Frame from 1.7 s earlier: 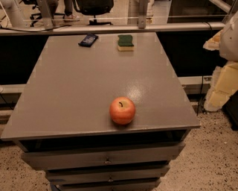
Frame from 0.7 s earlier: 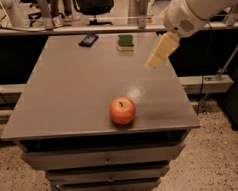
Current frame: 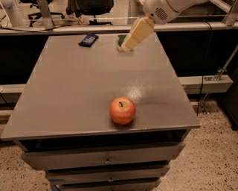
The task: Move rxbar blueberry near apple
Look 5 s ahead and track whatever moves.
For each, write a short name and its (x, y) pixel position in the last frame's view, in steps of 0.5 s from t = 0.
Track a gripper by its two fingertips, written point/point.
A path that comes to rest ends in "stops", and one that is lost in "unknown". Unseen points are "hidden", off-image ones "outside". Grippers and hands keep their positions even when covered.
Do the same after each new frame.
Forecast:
robot gripper with yellow fingers: (124, 48)/(139, 2) (119, 48)/(136, 4) (113, 47)/(132, 5) (94, 38)/(117, 5) (79, 34)/(103, 5) (78, 40)/(101, 10) (78, 44)/(99, 15) (76, 48)/(96, 19) (77, 52)/(94, 22) (78, 54)/(95, 23) (80, 52)/(97, 21)

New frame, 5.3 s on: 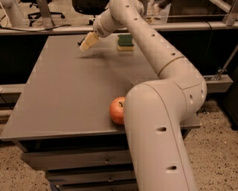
dark blue rxbar blueberry: (88, 40) (88, 40) (88, 40) (88, 40) (88, 40) (88, 40) (88, 40) (87, 40) (85, 39) (84, 38) (83, 38)
robot gripper with yellow fingers: (81, 50)/(99, 19) (82, 54)/(100, 24) (82, 57)/(100, 29) (81, 54)/(100, 29) (80, 51)/(100, 28) (80, 50)/(100, 30) (80, 49)/(99, 31) (81, 47)/(93, 36) (84, 45)/(89, 38) (85, 42)/(87, 39) (84, 39)/(86, 36)

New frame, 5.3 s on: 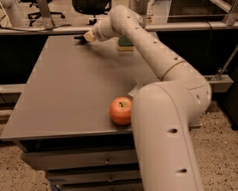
dark blue rxbar blueberry: (83, 38) (85, 40) (88, 42) (95, 46) (111, 56) (124, 65) (129, 74) (135, 81) (141, 88) (144, 90) (145, 89)
robot gripper with yellow fingers: (84, 37)/(86, 35) (86, 35)/(88, 32) (89, 32)/(90, 30) (96, 35)/(97, 33) (113, 47)/(114, 44) (127, 59)/(128, 56) (133, 73)/(134, 70) (141, 84)/(142, 81) (148, 95)/(149, 92) (154, 96)/(154, 93) (155, 95)/(156, 92)

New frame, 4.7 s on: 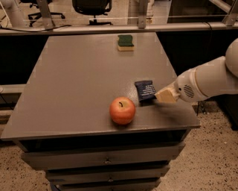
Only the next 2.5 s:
robot gripper with yellow fingers: (155, 96)/(156, 93) (155, 94)/(156, 91) (151, 89)/(158, 78) (145, 83)/(161, 61) (138, 76)/(163, 44) (136, 66)/(154, 30)

